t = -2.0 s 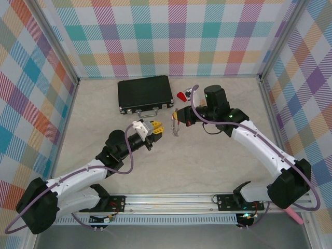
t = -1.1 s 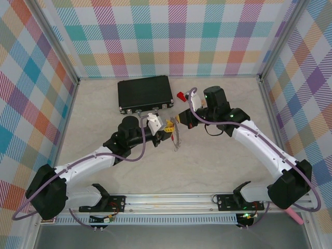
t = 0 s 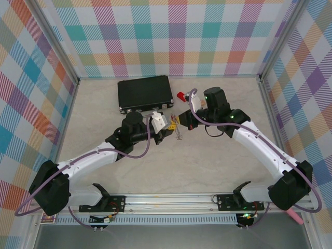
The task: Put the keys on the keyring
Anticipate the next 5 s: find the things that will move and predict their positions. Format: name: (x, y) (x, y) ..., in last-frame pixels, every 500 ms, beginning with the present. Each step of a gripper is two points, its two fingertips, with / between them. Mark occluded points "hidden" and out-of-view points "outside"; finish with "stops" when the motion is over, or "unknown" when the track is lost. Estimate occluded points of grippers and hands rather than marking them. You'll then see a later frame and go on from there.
large metal keyring with red sleeve: (176, 127) (178, 135) (179, 134) (177, 133) (176, 134) (176, 134) (177, 132) (176, 133) (177, 134) (180, 136) (179, 137)
red-headed key: hidden hidden (185, 126) (179, 126) (177, 126) (178, 126) hidden hidden (182, 128) (184, 129) (187, 129)
robot's right gripper: (177, 119)/(177, 119) (178, 119)/(178, 119) (182, 118)/(182, 118) (180, 120)/(180, 120) (179, 120)/(179, 120) (179, 121)/(179, 120) (179, 121)/(179, 120) (180, 120)/(180, 120) (181, 120)/(181, 120) (182, 122)/(182, 122) (183, 123)/(183, 122)

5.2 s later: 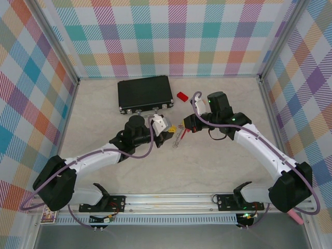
large metal keyring with red sleeve: (179, 136) (180, 135) (179, 134) (178, 143) (178, 151) (178, 153) (178, 153) (179, 151) (181, 150) (184, 144) (187, 138)
red-headed key: hidden hidden hidden hidden (195, 155) (195, 155) (195, 155) (195, 153) (196, 148) (195, 137) (192, 124)
red-headed key: (188, 130) (187, 130) (188, 130) (190, 142) (193, 155) (193, 157) (193, 157) (192, 155) (192, 152) (190, 143) (188, 132)
robot's left gripper: (176, 129)/(176, 130) (177, 126)/(178, 129) (179, 120)/(181, 123) (175, 117)/(177, 120) (169, 119)/(172, 122) (170, 128)/(173, 131) (175, 138)/(177, 141) (175, 137)/(178, 140) (174, 136)/(177, 139) (174, 130)/(177, 133) (174, 127)/(178, 131)
robot's right gripper: (183, 123)/(183, 123) (182, 123)/(182, 123) (182, 123)/(182, 123) (181, 123)/(181, 123) (184, 123)/(184, 123) (192, 140)/(195, 140) (195, 152)/(200, 155) (192, 152)/(195, 154) (197, 146)/(197, 146) (200, 130)/(200, 130) (195, 119)/(195, 119)

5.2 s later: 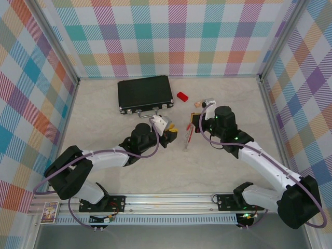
large metal keyring with red sleeve: (189, 136) (188, 133) (187, 131) (186, 129) (184, 130) (183, 131) (181, 132) (179, 131) stops
red-headed key: (191, 119) (190, 118) (188, 116) (187, 115) (184, 115) (182, 116) (180, 116) (179, 115) stops
red-headed key: (188, 127) (184, 126) (181, 126) (178, 125) (178, 124) (178, 124) (177, 124) (173, 129) (168, 134) (167, 132) (171, 123)
robot's left gripper: (174, 126)/(178, 129) (176, 120)/(180, 124) (176, 120)/(180, 124) (171, 118)/(175, 122) (172, 123)/(176, 127) (172, 117)/(176, 121) (163, 101)/(165, 104) (164, 104)/(166, 107) (165, 105)/(167, 108) (167, 106)/(169, 109) (171, 109)/(172, 112)
robot's right gripper: (193, 116)/(193, 116) (189, 109)/(189, 109) (188, 111)/(188, 111) (188, 111)/(188, 111) (186, 111)/(186, 111) (184, 112)/(184, 112) (180, 112)/(180, 112) (178, 113)/(178, 113) stops

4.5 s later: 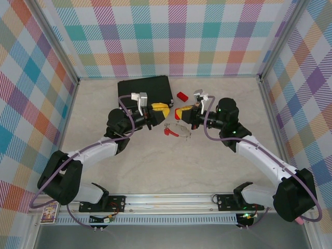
red-headed key: (167, 132) (171, 123) (176, 120) (178, 120) (176, 120) (171, 122) (167, 123) (166, 123) (168, 125) (170, 124) (173, 122)
robot's left gripper: (167, 106)/(169, 109) (171, 109)/(172, 112) (171, 110)/(172, 113) (175, 119)/(176, 122) (176, 120)/(177, 123) (169, 113)/(171, 116) (160, 110)/(164, 113) (160, 113)/(163, 116) (161, 113)/(164, 116) (161, 114)/(164, 117) (166, 118)/(169, 121)

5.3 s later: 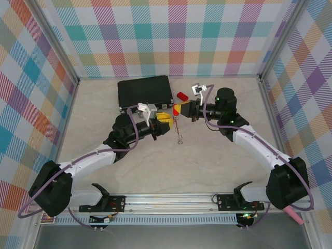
large metal keyring with red sleeve: (177, 129) (179, 129) (178, 129) (174, 128) (176, 128) (182, 131) (186, 130) stops
red-headed key: (176, 110) (176, 111) (178, 111) (181, 111) (182, 113) stops
red-headed key: (174, 121) hidden hidden (175, 120) (175, 122) hidden (174, 137) (175, 135) hidden hidden hidden
robot's left gripper: (171, 116)/(173, 120) (174, 117)/(177, 121) (177, 119)/(177, 119) (175, 118)/(175, 118) (173, 117)/(173, 117) (172, 116)/(175, 120) (175, 118)/(178, 122) (177, 121)/(179, 124) (179, 124)/(181, 127) (181, 121)/(183, 125) (183, 123)/(183, 124)
robot's right gripper: (176, 106)/(176, 106) (177, 106)/(177, 106) (177, 107)/(177, 107) (183, 106)/(183, 106) (184, 110)/(184, 110) stops

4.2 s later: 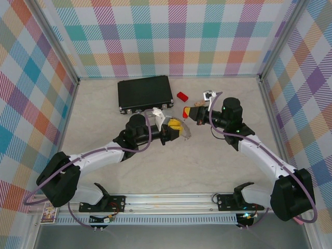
large metal keyring with red sleeve: (181, 128) (183, 128) (186, 128) (186, 130) (180, 131) (187, 130) (189, 131) (185, 133) (184, 130) (183, 126) (181, 122)
red-headed key: hidden hidden hidden (185, 122) hidden (195, 123) (195, 127) (195, 133) (193, 129) (192, 122) (190, 115)
robot's left gripper: (180, 124)/(183, 128) (181, 121)/(184, 125) (182, 122)/(184, 125) (184, 122)/(184, 122) (181, 121)/(181, 121) (180, 121)/(183, 125) (178, 118)/(183, 125) (166, 110)/(179, 122) (156, 110)/(171, 121) stops
robot's right gripper: (186, 110)/(186, 110) (185, 110)/(185, 110) (185, 110)/(185, 110) (185, 110)/(185, 110) (190, 111)/(190, 111) (191, 112)/(191, 112) (191, 112)/(191, 112) (189, 114)/(190, 114) (183, 112)/(183, 112) (186, 105)/(186, 105) (187, 102)/(187, 102)

